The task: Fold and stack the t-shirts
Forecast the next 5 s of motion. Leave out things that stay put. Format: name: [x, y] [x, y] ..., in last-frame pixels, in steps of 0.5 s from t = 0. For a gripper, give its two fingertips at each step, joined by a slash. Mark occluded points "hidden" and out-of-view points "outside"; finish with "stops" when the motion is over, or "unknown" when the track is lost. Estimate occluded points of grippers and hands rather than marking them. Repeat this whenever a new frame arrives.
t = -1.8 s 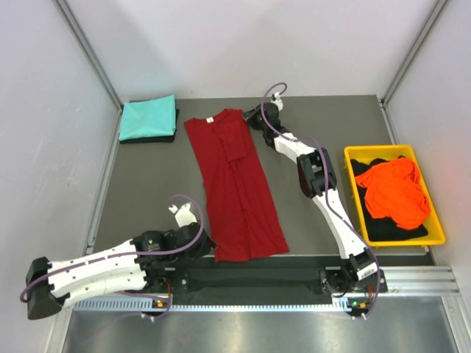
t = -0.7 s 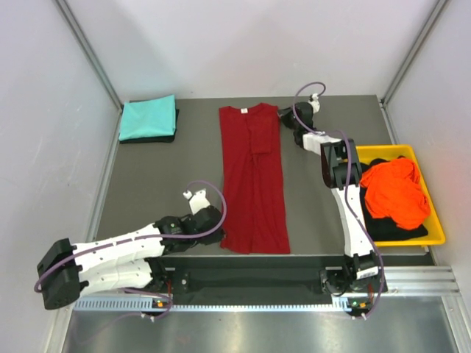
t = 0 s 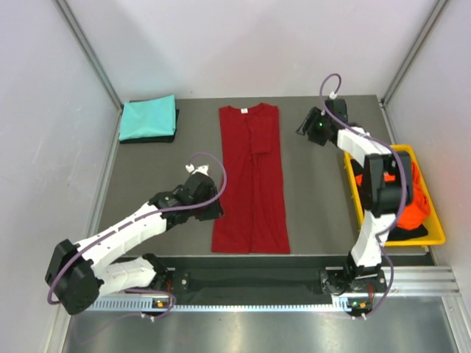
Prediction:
robot's left gripper: [218, 214]/[223, 213] [213, 230]/[220, 230] [212, 244]/[218, 243] [222, 246]/[222, 246] [217, 240]/[224, 238] [210, 223]/[217, 221] [210, 228]/[217, 226] stops
robot's right gripper: [297, 133]/[307, 139] [282, 209]/[297, 212] [284, 239]/[297, 241] [290, 244]/[290, 244] [293, 235]/[300, 236] [255, 235]/[264, 235] [248, 247]/[254, 247] stops

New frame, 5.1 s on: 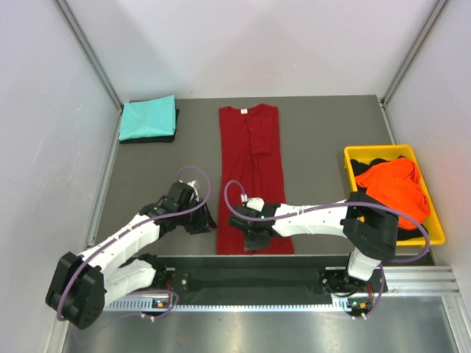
robot's left gripper: [210, 230]/[217, 228] [211, 232]/[218, 229] [212, 238]/[219, 235] [214, 243]/[221, 240] [221, 245]/[221, 245] [222, 250]/[223, 250] [227, 246]/[230, 245] [233, 257]/[235, 256] [237, 201]/[242, 200] [215, 143]/[215, 143] [219, 142]/[223, 141]
robot's right gripper: [249, 248]/[252, 248] [251, 247]/[251, 247] [255, 247]/[255, 247] [256, 247]/[258, 247] [268, 229]/[273, 229] [279, 225]/[284, 225] [287, 245]/[290, 245] [286, 247]/[288, 247] [277, 235]/[281, 235] [269, 227]/[273, 227] [270, 221]/[273, 221]

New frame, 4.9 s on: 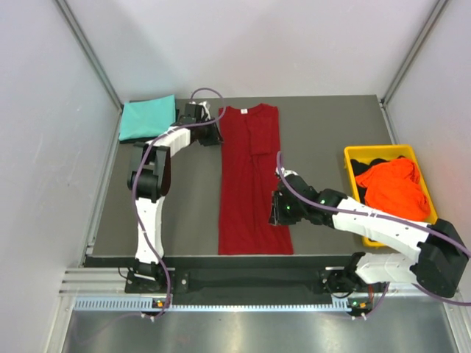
dark red t-shirt: [253, 182] [251, 180] [250, 179] [250, 179] [250, 179] [250, 179] [250, 179] [250, 179] [251, 179] [252, 177] [251, 165]
robot's left gripper: [219, 143]/[223, 141] [222, 134]/[222, 134] [213, 133]/[220, 130] [202, 179]/[210, 176] [213, 232]/[222, 229] [214, 241]/[220, 239] [217, 244]/[222, 242] [215, 246]/[221, 244] [217, 245]/[218, 245] [225, 241]/[225, 241] [230, 200]/[230, 200]
robot's right gripper: [270, 221]/[273, 220] [271, 222]/[274, 221] [272, 221]/[275, 221] [290, 236]/[297, 237] [287, 245]/[293, 246] [285, 247]/[291, 248] [286, 248]/[290, 249] [286, 248]/[289, 249] [287, 249]/[287, 249] [288, 246]/[288, 246] [279, 210]/[279, 210]

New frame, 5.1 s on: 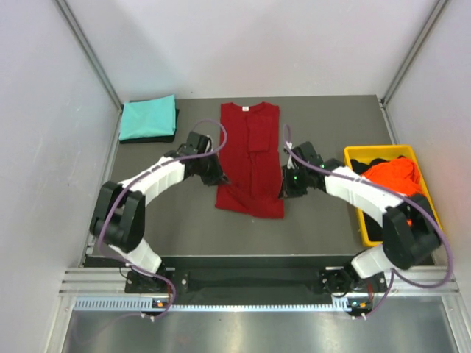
dark red t-shirt: [250, 160] [250, 152] [249, 149] [249, 146] [249, 145] [248, 145] [248, 144] [248, 144] [248, 144] [248, 145] [251, 157]
robot's left gripper: [229, 183]/[229, 183] [228, 157]/[228, 157] [224, 147]/[224, 147] [222, 144]/[222, 144] [222, 143]/[222, 143] [221, 139]/[221, 139] [214, 136]/[222, 131] [207, 163]/[215, 160] [214, 179]/[222, 176] [219, 179]/[219, 179] [223, 196]/[223, 196]
robot's right gripper: [280, 197]/[280, 197] [283, 166]/[283, 166] [280, 151]/[280, 151] [275, 144]/[275, 144] [276, 141]/[276, 141] [278, 138]/[278, 138] [275, 135]/[282, 136] [280, 166]/[289, 168] [275, 182]/[282, 183] [277, 184]/[277, 184] [288, 203]/[288, 203]

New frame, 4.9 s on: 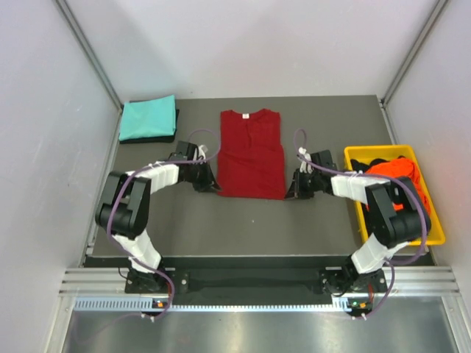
dark red t-shirt: [251, 154] [250, 178] stops
robot's left gripper: [221, 190]/[221, 190] [219, 222]/[223, 220] [213, 169]/[221, 168] [217, 165]/[224, 166] [217, 172]/[222, 172] [218, 170]/[218, 170] [217, 172]/[218, 172] [212, 165]/[215, 164] [216, 171]/[219, 170] [217, 173]/[217, 173] [215, 174]/[215, 174]
robot's right gripper: [285, 198]/[285, 198] [292, 221]/[292, 221] [292, 220]/[298, 220] [292, 217]/[298, 218] [291, 215]/[297, 215] [291, 215]/[297, 215] [290, 215]/[296, 215] [275, 171]/[283, 171] [275, 167]/[282, 167] [276, 169]/[276, 169] [276, 171]/[276, 171]

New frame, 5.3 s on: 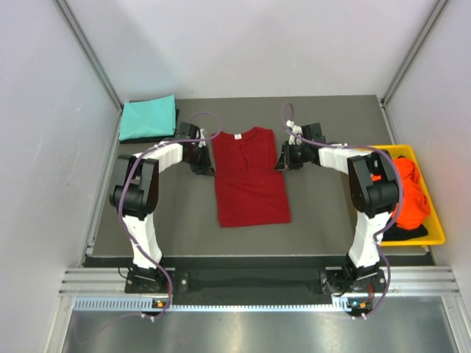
robot's left gripper: [214, 174]/[214, 174] [204, 170]/[212, 167] [212, 211]/[220, 207] [216, 226]/[223, 222] [219, 224]/[220, 223] [216, 224]/[222, 221] [216, 231]/[224, 225] [220, 231]/[228, 224] [222, 231]/[229, 226] [221, 229]/[221, 229] [230, 219]/[230, 219]
robot's right gripper: [275, 169]/[276, 169] [281, 166]/[292, 168] [290, 203]/[305, 213] [286, 213]/[297, 223] [288, 215]/[292, 220] [285, 214]/[289, 219] [289, 219]/[289, 219] [290, 222]/[290, 222] [292, 223]/[292, 223] [289, 228]/[289, 228] [296, 215]/[296, 215]

